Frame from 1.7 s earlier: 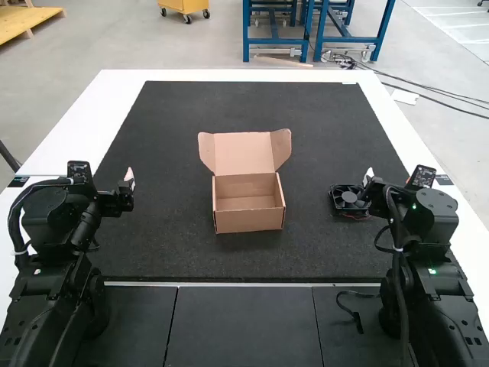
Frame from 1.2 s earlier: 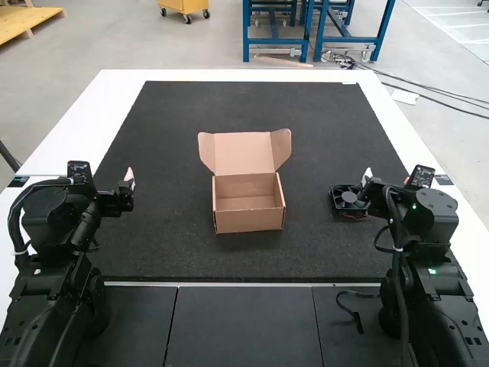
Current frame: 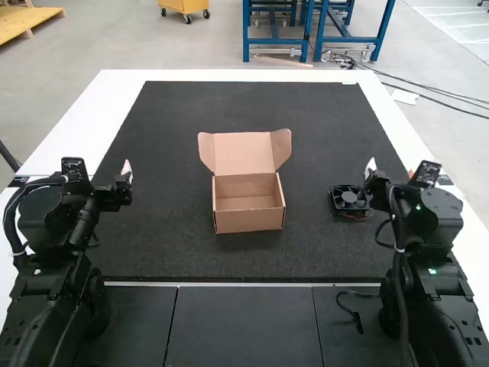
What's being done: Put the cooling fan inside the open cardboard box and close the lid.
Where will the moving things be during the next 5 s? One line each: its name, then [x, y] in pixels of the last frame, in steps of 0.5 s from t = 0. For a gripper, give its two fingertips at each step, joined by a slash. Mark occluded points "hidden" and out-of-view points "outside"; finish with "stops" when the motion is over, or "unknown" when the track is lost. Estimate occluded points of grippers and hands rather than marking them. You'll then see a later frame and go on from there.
left gripper: [127, 161]/[82, 161] [118, 120]/[69, 115] [109, 79]/[56, 68] [167, 112]/[125, 92] [202, 137]/[169, 118] [200, 146]/[167, 126] [200, 150]/[166, 130] [200, 151]/[165, 131] [200, 149]/[166, 130] [201, 146]/[167, 127] [201, 145]/[167, 126]
right gripper: [373, 158]/[411, 169] [376, 141]/[418, 149] [378, 125]/[425, 130] [373, 127]/[417, 139] [364, 161]/[408, 166] [364, 184]/[407, 185] [373, 193]/[412, 196] [366, 194]/[401, 197] [363, 192]/[398, 194] [362, 196]/[395, 198] [362, 198]/[385, 201]

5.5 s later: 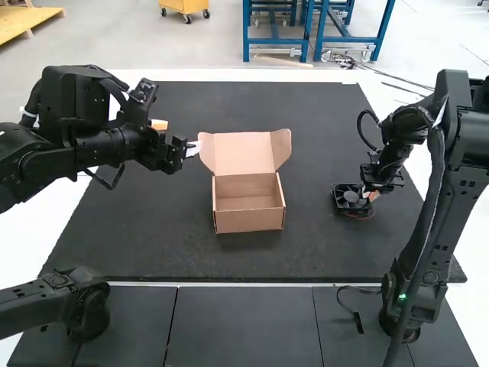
black cooling fan: [351, 199] [351, 196] [356, 171] [345, 160] [308, 173] [271, 182] [250, 178] [245, 180] [245, 185] [246, 192] [245, 199]
left gripper: [201, 144]/[167, 125] [199, 139]/[165, 120] [197, 156]/[163, 138] [190, 170]/[156, 150] [188, 173]/[154, 152] [186, 175]/[152, 154] stops
right gripper: [364, 197]/[371, 200] [363, 196]/[369, 198] [372, 169]/[377, 173] [361, 157]/[367, 161] [323, 168]/[329, 172] [287, 176]/[293, 179] [266, 171]/[272, 174] [260, 174]/[266, 177] [259, 180]/[265, 182] [261, 187]/[267, 190] [257, 191]/[266, 193]

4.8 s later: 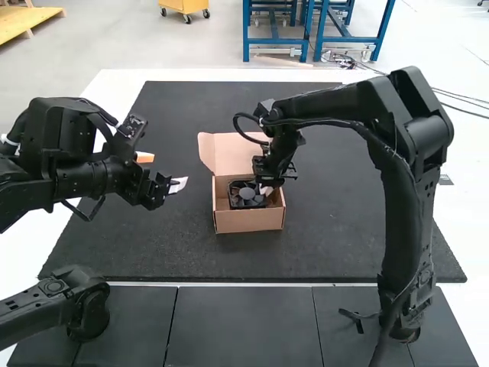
black cooling fan: [247, 196] [241, 205] stops
left gripper: [188, 178]/[154, 158] [189, 175]/[154, 154] [193, 175]/[160, 155] [197, 161]/[182, 154] [198, 154]/[191, 151] [197, 152]/[194, 151] [194, 154]/[192, 152] [197, 155]/[195, 153] [197, 148]/[194, 145] [197, 141]/[195, 139] [198, 140]/[196, 138]
right gripper: [261, 192]/[267, 194] [252, 189]/[264, 191] [246, 149]/[275, 153] [261, 122]/[274, 135] [271, 135]/[276, 141] [274, 137]/[275, 140] [271, 133]/[273, 136] [275, 128]/[277, 131] stops

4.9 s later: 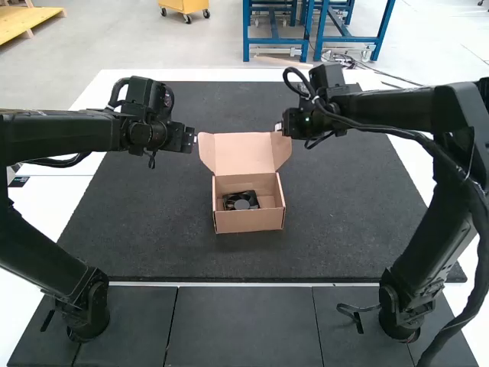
left gripper: [198, 140]/[196, 138] [198, 140]/[196, 138] [198, 140]/[196, 138] [205, 143]/[203, 141] [209, 146]/[207, 144] [212, 149]/[209, 147] [213, 153]/[211, 150] [212, 157]/[210, 154] [210, 163]/[207, 160] [210, 167]/[207, 165] [214, 169]/[212, 167]
right gripper: [276, 126]/[277, 129] [280, 131]/[281, 134] [280, 133]/[282, 136] [280, 134]/[281, 137] [279, 138]/[281, 141] [279, 144]/[281, 147] [279, 148]/[280, 151] [279, 153]/[280, 156] [277, 159]/[279, 162] [276, 164]/[278, 167] [276, 169]/[277, 172]

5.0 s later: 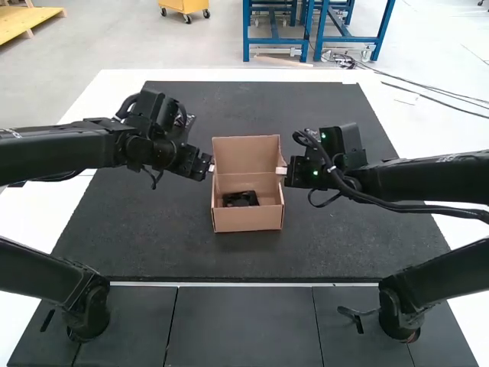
brown cardboard box: [248, 184] [248, 188] [248, 191] [248, 193] [248, 194] [248, 196] [248, 196] [248, 196] [248, 196] [248, 197] [248, 201]
left gripper: [214, 169]/[212, 167] [212, 176]/[210, 174] [211, 183]/[209, 180] [209, 185]/[207, 183] [207, 188]/[206, 185] [206, 190]/[204, 187] [203, 180]/[201, 177] [198, 145]/[197, 143] [217, 134]/[216, 132] [236, 149]/[234, 146] [240, 170]/[238, 167]
right gripper: [276, 169]/[277, 172] [276, 177]/[278, 180] [277, 186]/[278, 189] [277, 189]/[278, 192] [277, 192]/[279, 195] [277, 195]/[279, 198] [265, 178]/[267, 181] [278, 169]/[279, 173] [289, 158]/[291, 162] [293, 151]/[294, 155] [293, 153]/[295, 157]

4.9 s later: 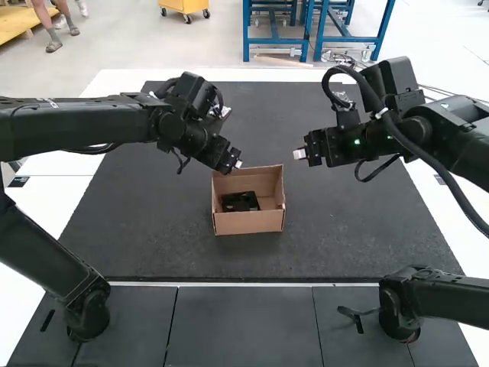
left gripper: [241, 166]/[239, 163] [237, 186]/[235, 183] [237, 200]/[235, 197] [237, 207]/[235, 204] [230, 205]/[229, 202] [210, 134]/[177, 117] [149, 84]/[93, 61] [131, 121]/[76, 103] [129, 123]/[71, 110] [135, 140]/[85, 134] [142, 155]/[100, 151]
right gripper: [293, 153]/[295, 157] [293, 153]/[294, 157] [293, 154]/[294, 158] [293, 154]/[294, 158] [294, 154]/[296, 158] [305, 129]/[306, 133] [323, 102]/[336, 108] [342, 135]/[377, 140] [359, 145]/[397, 151] [361, 149]/[399, 153] [362, 155]/[401, 158]

